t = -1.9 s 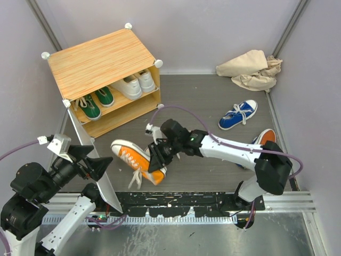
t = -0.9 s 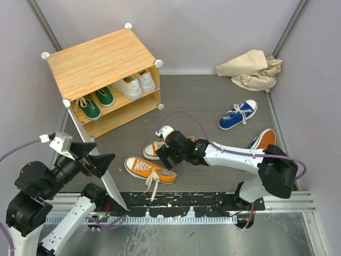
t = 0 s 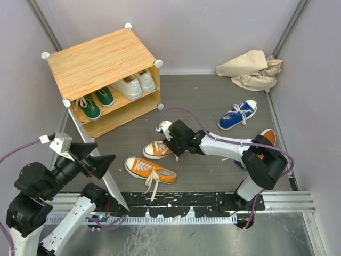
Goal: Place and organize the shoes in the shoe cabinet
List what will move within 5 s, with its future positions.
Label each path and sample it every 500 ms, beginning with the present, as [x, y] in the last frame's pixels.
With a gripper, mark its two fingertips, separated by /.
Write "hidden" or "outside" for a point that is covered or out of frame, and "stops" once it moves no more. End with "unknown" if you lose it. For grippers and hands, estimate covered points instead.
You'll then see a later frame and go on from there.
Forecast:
orange sneaker with long laces: [150, 170] [150, 170] [149, 171] [149, 171] [149, 171] [149, 171] [149, 171] [149, 171] [149, 170] [151, 167] [159, 154]
orange sneaker: [169, 148] [157, 153] [153, 155] [153, 155] [158, 150] [172, 136] stops
right gripper: [168, 147]/[172, 150] [163, 156]/[167, 159] [149, 157]/[160, 169] [150, 158]/[162, 169] [157, 156]/[163, 161] [163, 141]/[170, 150] [161, 159]/[171, 167] [160, 172]/[171, 181] [159, 174]/[169, 181] [162, 169]/[168, 174] [169, 159]/[173, 163]

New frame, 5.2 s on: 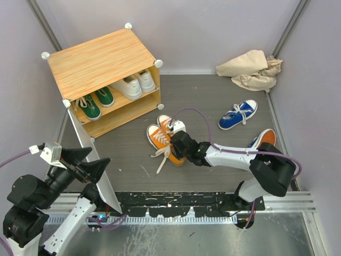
orange sneaker with long laces: [165, 145] [165, 146] [165, 146] [165, 146] [165, 146] [164, 146] [164, 146] [164, 146] [164, 146] [164, 146] [158, 140]
orange sneaker: [175, 134] [174, 134] [174, 134] [174, 134] [174, 134] [174, 134] [174, 134] [174, 134] [174, 134] [174, 134] [168, 129]
right gripper: [174, 154]/[177, 157] [169, 158]/[178, 159] [169, 157]/[180, 157] [170, 156]/[182, 154] [174, 155]/[184, 153] [175, 155]/[184, 153] [173, 157]/[184, 153] [175, 158]/[186, 153] [176, 157]/[185, 153] [176, 154]/[181, 153] [171, 147]/[175, 146]

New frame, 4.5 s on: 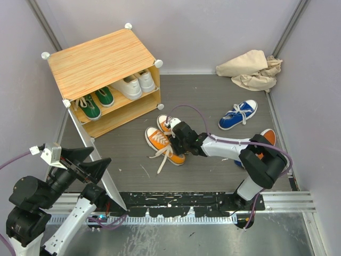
orange sneaker with long laces: [164, 146] [157, 140] [148, 133] [138, 122] [135, 113] stops
orange sneaker: [174, 134] [167, 129] [158, 123] [148, 114] [145, 107] [145, 105] [145, 105] [145, 105] [145, 103] [144, 100] [142, 94]
white cabinet door: [97, 162] [97, 162] [97, 162] [99, 162] [101, 160] [101, 160] [101, 160] [101, 160] [102, 160] stops
left gripper: [94, 148]/[111, 159] [93, 148]/[111, 160] [93, 149]/[110, 160] [94, 148]/[112, 159] [97, 147]/[114, 158] [98, 146]/[115, 158] [98, 146]/[115, 158] [98, 146]/[115, 158] [98, 146]/[115, 157] [99, 145]/[116, 156] [100, 143]/[117, 155]
right gripper: [176, 154]/[181, 153] [170, 146]/[175, 145] [161, 137]/[165, 137] [150, 127]/[154, 126] [144, 119]/[151, 118] [143, 117]/[152, 114] [148, 120]/[157, 119] [154, 124]/[159, 123] [156, 123]/[160, 123] [156, 120]/[159, 120] [153, 113]/[157, 113]

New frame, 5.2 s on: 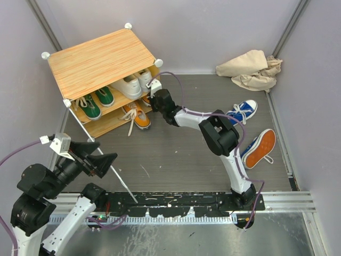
orange sneaker with long laces: [134, 111] [134, 111] [134, 111] [134, 111] [134, 111] [132, 109] [130, 104] [128, 100] stops
white cabinet door: [104, 158] [105, 158] [102, 160] [98, 162] stops
left gripper: [100, 143]/[118, 154] [101, 142]/[119, 153] [96, 144]/[114, 155] [91, 147]/[109, 157] [91, 147]/[109, 157] [91, 147]/[109, 157] [92, 147]/[110, 156] [93, 146]/[111, 156] [93, 146]/[111, 156] [93, 146]/[111, 156] [92, 148]/[110, 158]
right gripper: [152, 110]/[156, 110] [149, 111]/[154, 110] [154, 116]/[163, 115] [149, 130]/[158, 127] [147, 131]/[155, 129] [146, 123]/[151, 127] [144, 119]/[149, 123] [141, 114]/[146, 118] [145, 114]/[151, 117] [158, 116]/[169, 117] [197, 110]/[218, 116]

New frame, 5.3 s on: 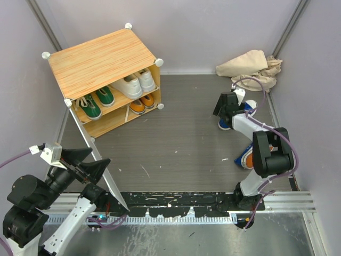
blue sneaker: [238, 115] [237, 114] [205, 121] [174, 129] [170, 130] stops
blue sneaker with orange sole: [257, 149] [257, 149] [257, 149] [257, 149] [259, 150] [270, 157] [278, 162] [278, 163] [278, 163] [274, 162] [244, 152]
left gripper: [92, 148]/[110, 159] [92, 148]/[110, 159] [91, 151]/[110, 162] [91, 154]/[109, 165] [94, 159]/[111, 171] [93, 162]/[110, 174] [92, 163]/[108, 177] [90, 165]/[106, 179] [88, 168]/[103, 183] [85, 171]/[99, 186] [75, 174]/[92, 188]
right gripper: [214, 114]/[230, 124] [219, 119]/[226, 123] [201, 128]/[216, 130] [183, 137]/[205, 136] [226, 122]/[252, 135] [236, 128]/[257, 143] [245, 129]/[266, 143] [245, 126]/[270, 137] [251, 129]/[271, 140] [254, 130]/[269, 140] [248, 129]/[256, 132]

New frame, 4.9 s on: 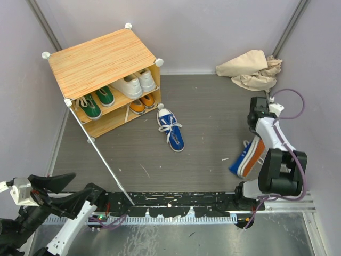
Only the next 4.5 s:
blue sneaker with orange sole: [249, 155] [203, 131] [215, 137] [214, 137] [214, 137] [211, 134] [196, 123] [164, 140] [148, 148] [148, 147]
left gripper: [76, 174]/[93, 188] [69, 175]/[86, 188] [75, 172]/[91, 183] [80, 169]/[98, 179] [80, 168]/[99, 178] [79, 168]/[98, 178] [79, 168]/[98, 177] [78, 169]/[96, 177] [77, 170]/[95, 178] [70, 167]/[87, 177]
right gripper: [254, 132]/[261, 134] [208, 110]/[215, 115] [215, 121]/[224, 128] [214, 133]/[228, 138] [212, 147]/[222, 148] [212, 144]/[216, 146] [201, 138]/[205, 140] [170, 150]/[174, 150] [152, 153]/[160, 152] [155, 158]/[167, 155]

